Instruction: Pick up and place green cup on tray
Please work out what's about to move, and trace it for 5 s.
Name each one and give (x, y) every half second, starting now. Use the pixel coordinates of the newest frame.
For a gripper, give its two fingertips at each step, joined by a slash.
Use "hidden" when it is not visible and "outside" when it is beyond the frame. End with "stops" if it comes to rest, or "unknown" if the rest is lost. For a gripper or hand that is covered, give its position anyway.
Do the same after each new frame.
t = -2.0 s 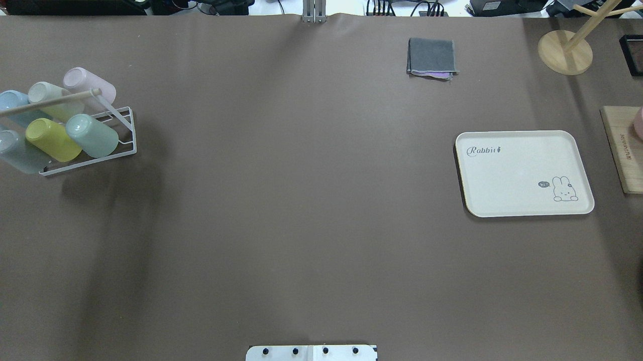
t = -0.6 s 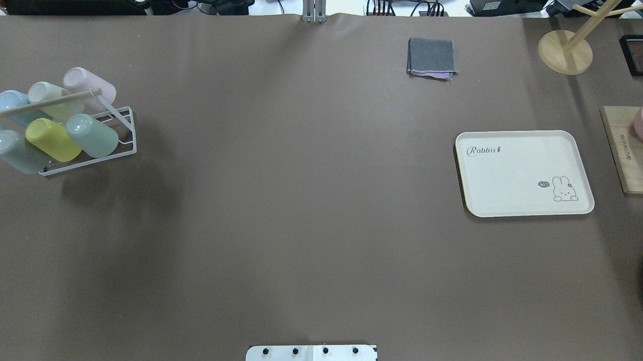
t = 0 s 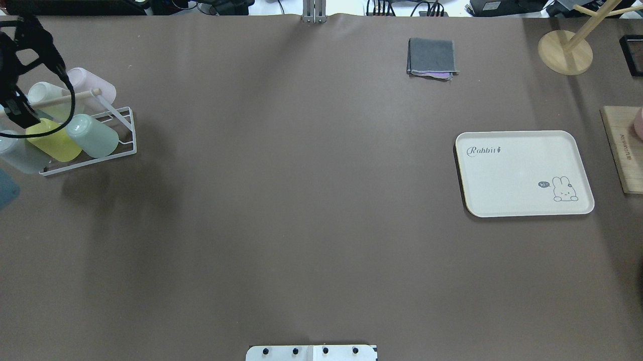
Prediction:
green cup: (92, 135) (92, 135) hidden (92, 135) (92, 135) (92, 134) (90, 130) (88, 127) (89, 125) (93, 124) (93, 119)
robot's left gripper: outside/(28, 116) (72, 109)/(87, 152) (97, 118)/(99, 164) (101, 110)/(90, 154) (119, 119)/(103, 158) (121, 111)/(97, 145) (124, 108)/(99, 140) (124, 104)/(99, 135) (109, 104)/(84, 135) (108, 108)/(82, 136) (110, 105)/(80, 130)
robot's right gripper: outside outside outside (623, 163)/outside (595, 174)/(629, 168) (580, 178)/(612, 172) (574, 179)/(604, 174) (574, 180)/(595, 177) (575, 181)/(591, 178) stops

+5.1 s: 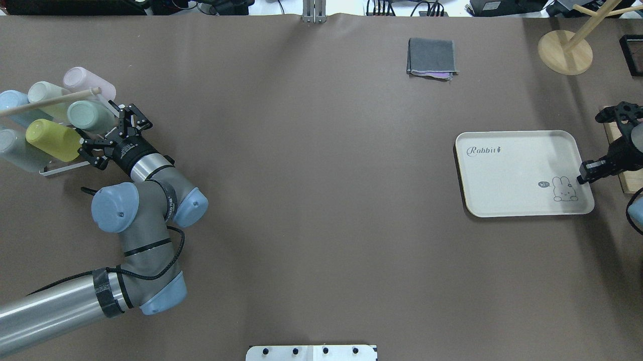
green cup: (92, 117) (95, 122) (95, 123) (95, 124) (94, 124) (91, 124) (90, 122) (73, 117) (61, 123) (59, 131) hidden
white rabbit tray: (524, 173) (521, 176) (516, 151) (509, 124) (470, 109) (376, 110) (326, 139) (311, 160) (308, 167) stops
robot's left gripper: (109, 104)/(79, 129) (109, 108)/(78, 131) (109, 109)/(78, 132) (110, 109)/(78, 131) (109, 107)/(77, 129) (102, 110)/(73, 132) (99, 109)/(74, 128) (85, 100)/(59, 121) (65, 105)/(46, 133) (120, 144)/(132, 173) (189, 163)/(215, 182)
robot's right gripper: (580, 182)/(586, 181) (580, 178)/(582, 178) (583, 158)/(585, 158) (574, 128)/(575, 128) (520, 102)/(522, 102) (439, 119)/(441, 120) (384, 147)/(386, 148) (372, 168)/(374, 169) (369, 175)/(371, 175) (371, 173)/(373, 173) (365, 170)/(377, 171)

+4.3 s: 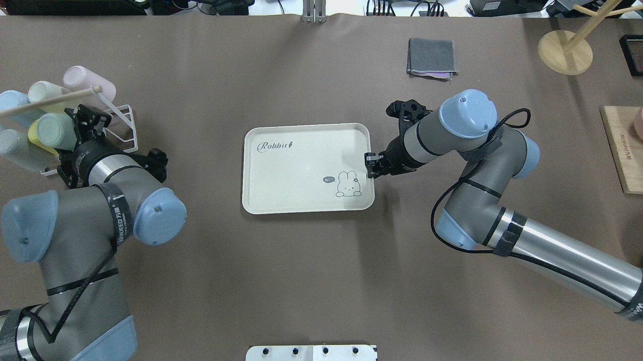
green cup: (59, 131) hidden hidden hidden (329, 156) (321, 137) (312, 127) (308, 135) (308, 148) (307, 151) (305, 153)
robot's left gripper: (87, 126)/(87, 158) (165, 157)/(188, 179) (218, 172)/(246, 189) (274, 179)/(303, 192) (312, 165)/(340, 176) (308, 136)/(337, 142) (300, 124)/(327, 124) (297, 138)/(323, 138) (298, 149)/(324, 149) (300, 150)/(327, 150) (293, 149)/(321, 149)
robot's right gripper: (370, 174)/(371, 175) (370, 171)/(373, 172) (361, 164)/(385, 167) (385, 128)/(417, 134) (444, 124)/(482, 131) (548, 122)/(588, 118) outside outside outside outside outside

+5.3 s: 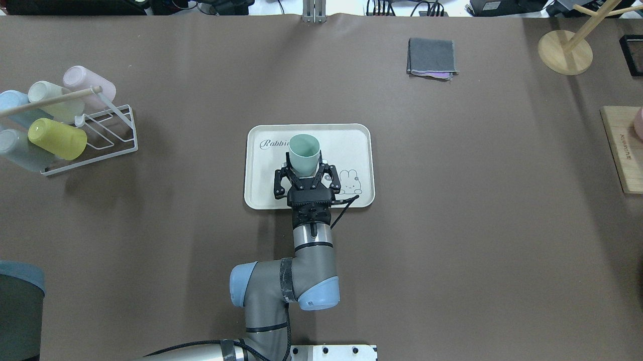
green cup: (304, 154) (303, 154) (301, 154) (300, 155) (298, 156) (300, 161) (301, 168) (300, 173) stops
robot's left gripper: (290, 152)/(318, 150) (289, 153)/(317, 151) (287, 152)/(314, 150) (285, 152)/(312, 150) (285, 155)/(312, 152) (287, 160)/(314, 158) (285, 167)/(320, 164) (285, 166)/(323, 162) (274, 152)/(314, 149) (262, 116)/(306, 120) (220, 80)/(261, 94)

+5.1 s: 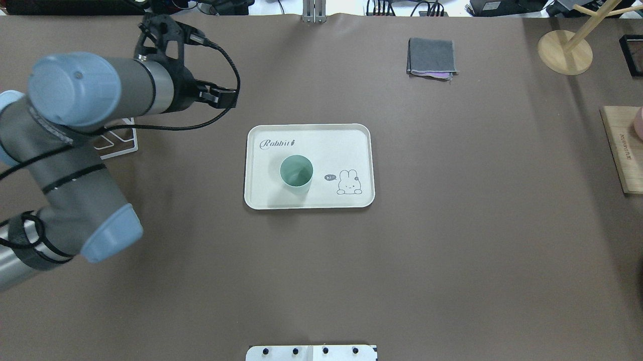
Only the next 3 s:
robot's left gripper: (193, 79)/(233, 93) (55, 70)/(98, 81) outside outside outside outside outside

